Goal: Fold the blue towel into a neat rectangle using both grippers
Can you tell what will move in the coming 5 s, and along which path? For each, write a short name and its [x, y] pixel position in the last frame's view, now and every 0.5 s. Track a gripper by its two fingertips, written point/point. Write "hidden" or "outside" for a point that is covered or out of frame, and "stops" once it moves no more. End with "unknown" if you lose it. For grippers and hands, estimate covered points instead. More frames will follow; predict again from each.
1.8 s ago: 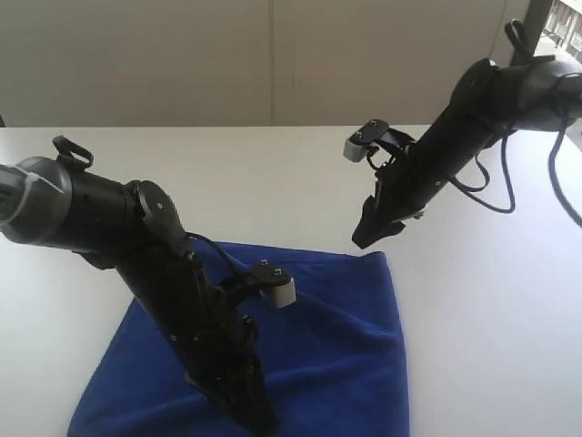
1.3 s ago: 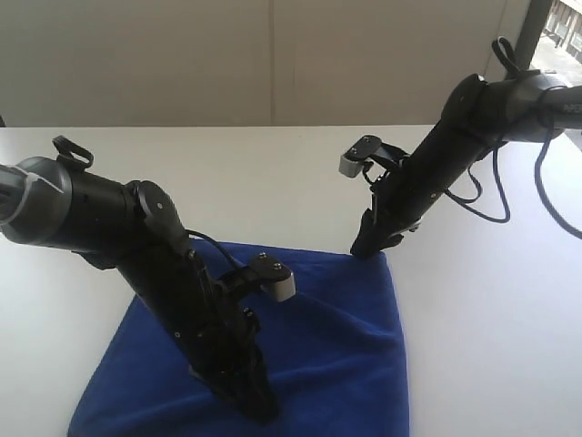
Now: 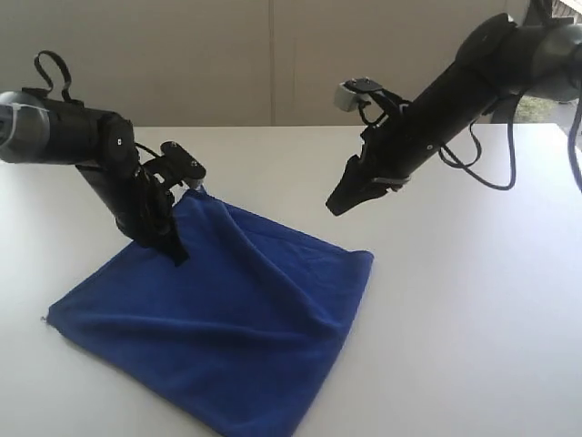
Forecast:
blue towel: [226, 313] [226, 313] [227, 326] [212, 343] [212, 343] [212, 343] [212, 343] [212, 343] [212, 343] [212, 342] [218, 344]
robot's left gripper: [167, 246]/[168, 248] [140, 187]/[142, 189] [98, 250]/[100, 252] [115, 276]/[117, 278] [171, 297]/[173, 298] [180, 306]/[182, 308] [180, 313]/[183, 315] stops
robot's right gripper: [329, 209]/[341, 202] [352, 290]/[352, 290] [359, 348]/[359, 348] [317, 435]/[317, 435] [303, 300]/[304, 300] [278, 316]/[302, 311] [290, 327]/[312, 319] [288, 339]/[311, 333] [281, 339]/[303, 335] [293, 332]/[299, 330] [322, 337]/[328, 335]

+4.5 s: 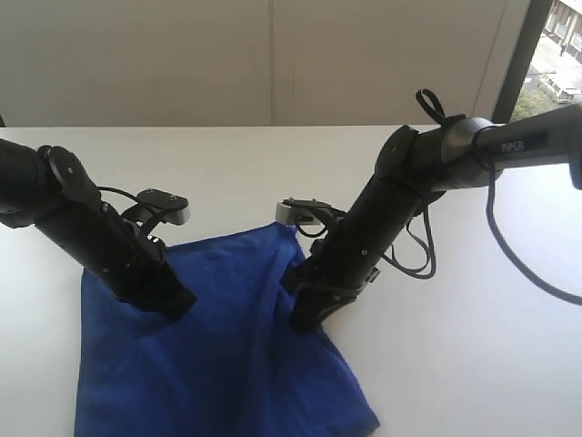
blue towel: [212, 342] [218, 344] [227, 340] stops
robot's left gripper: [181, 313]/[183, 315] [181, 316]/[183, 317] [183, 319]/[185, 320] [184, 318]/[186, 319] [200, 247]/[202, 248] [204, 297]/[206, 299] [202, 366]/[204, 368] stops
robot's right gripper: [293, 332]/[299, 330] [322, 337]/[328, 335] [322, 332]/[351, 319] [318, 320]/[345, 308] [354, 314]/[381, 302] [355, 351]/[380, 347] [360, 369]/[386, 365] [361, 395]/[387, 390] [354, 393]/[380, 389] [350, 394]/[377, 392] [325, 378]/[353, 382]

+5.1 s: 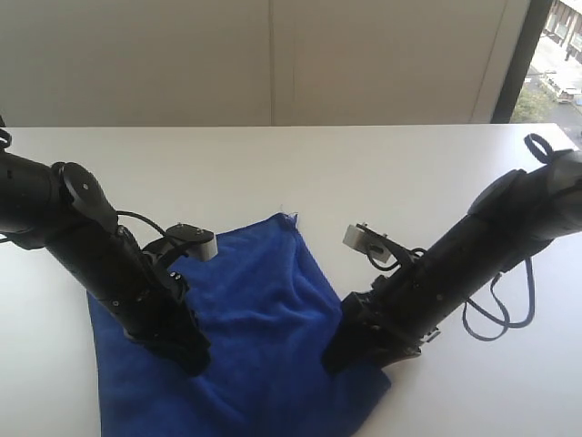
blue towel: [227, 336] [227, 336] [232, 335] [238, 334] [244, 332] [250, 330] stops
robot's left gripper: [203, 363]/[205, 365] [203, 363]/[205, 365] [203, 363]/[205, 365] [176, 295]/[178, 297] stops
robot's right gripper: [323, 369]/[350, 373] [341, 360]/[343, 361] [361, 373]/[363, 373] [366, 363]/[367, 363] [373, 359]/[375, 359] [390, 360]/[391, 360] [351, 337]/[374, 336] [332, 315]/[358, 315] [357, 351]/[384, 348] [362, 360]/[389, 356] [349, 346]/[376, 344]

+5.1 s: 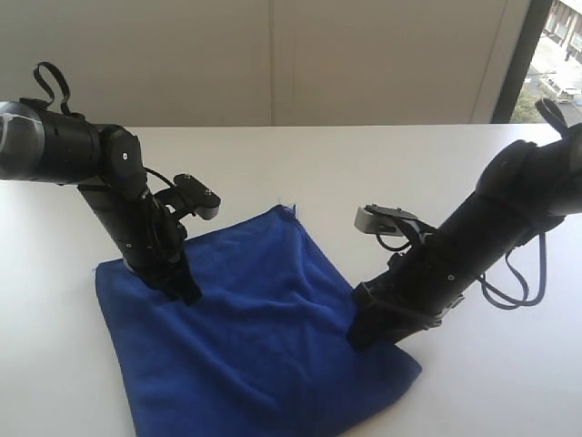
blue towel: [247, 327] [249, 326] [250, 321] [258, 318] [266, 318] stops
robot's left gripper: [180, 295]/[181, 297] [180, 295]/[181, 297] [186, 243]/[204, 261] [185, 241]/[206, 262] [185, 241]/[206, 262] [183, 247]/[203, 268] [186, 261]/[188, 262] [216, 354]/[219, 356] [207, 377]/[210, 379] [211, 346]/[214, 347] [143, 285]/[146, 286]
robot's right gripper: [349, 346]/[375, 343] [356, 334]/[371, 332] [368, 317]/[369, 317] [384, 299]/[385, 299] [398, 319]/[400, 319] [379, 238]/[416, 230] [360, 196]/[360, 196] [300, 231]/[300, 231] [297, 224]/[297, 224] [292, 200]/[292, 200] [334, 242]/[335, 242]

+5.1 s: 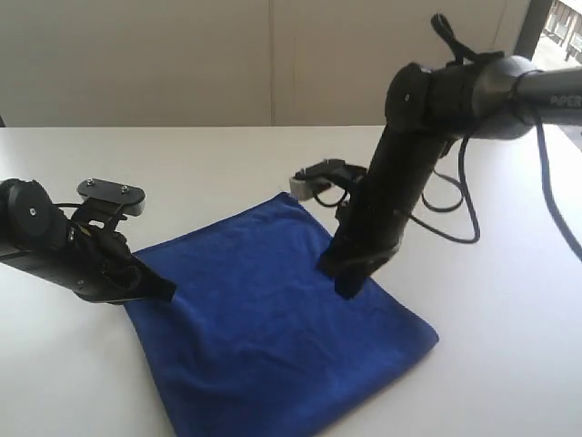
blue towel: [266, 316] [266, 316] [266, 317] [254, 330] [232, 345] [232, 345] [283, 323] [321, 307] [316, 306] [307, 305] [307, 305]
robot's left gripper: [143, 288]/[146, 289] [143, 303]/[146, 304] [146, 227]/[149, 228] [135, 214]/[138, 215] [87, 231]/[90, 232] [85, 248]/[87, 250] [85, 248]/[88, 250] [91, 258]/[94, 259] [142, 281]/[144, 282] [148, 280]/[149, 282] [157, 301]/[157, 304]
robot's right gripper: [340, 286]/[340, 286] [369, 349]/[369, 349] [374, 336]/[374, 336] [367, 406]/[367, 406] [261, 324]/[261, 324] [272, 291]/[272, 290] [358, 257]/[358, 257] [365, 244]/[365, 244] [352, 243]/[352, 243] [342, 218]/[342, 218] [398, 277]/[398, 277]

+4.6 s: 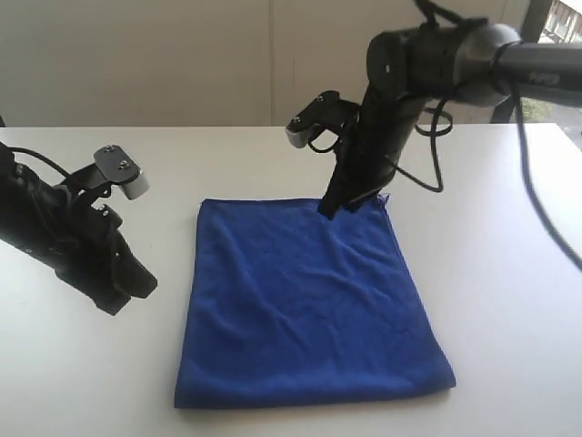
blue towel: [307, 305] [307, 305] [307, 305] [307, 305] [307, 305] [307, 305] [307, 305] [307, 305] [314, 315] [322, 311] [319, 289]
robot's left gripper: [151, 286]/[152, 289] [157, 306]/[156, 311] [206, 345]/[194, 406] [193, 377]/[187, 435] [192, 374]/[189, 425] [192, 384]/[189, 415] [192, 387]/[189, 416] [191, 387]/[189, 416] [191, 400]/[190, 405] [190, 367]/[190, 373] [188, 275]/[189, 280]
robot's right gripper: [350, 208]/[350, 208] [415, 313]/[415, 313] [425, 390]/[436, 358] [421, 407]/[427, 373] [415, 409]/[417, 373] [435, 408]/[429, 383] [429, 405]/[419, 364] [434, 413]/[422, 378] [434, 407]/[433, 406] [442, 388]/[441, 386] [424, 316]/[425, 314]

